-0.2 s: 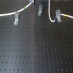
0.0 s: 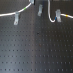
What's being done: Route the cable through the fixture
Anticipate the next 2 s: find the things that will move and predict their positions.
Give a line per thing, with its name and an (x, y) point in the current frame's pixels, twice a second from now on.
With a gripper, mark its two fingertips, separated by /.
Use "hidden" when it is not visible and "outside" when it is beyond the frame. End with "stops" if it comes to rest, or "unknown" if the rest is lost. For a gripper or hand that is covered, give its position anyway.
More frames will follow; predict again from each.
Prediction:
robot gripper: (33, 4)/(42, 0) (30, 11)/(40, 0) (28, 14)/(37, 0) (26, 18)/(36, 3) (25, 20)/(36, 5)

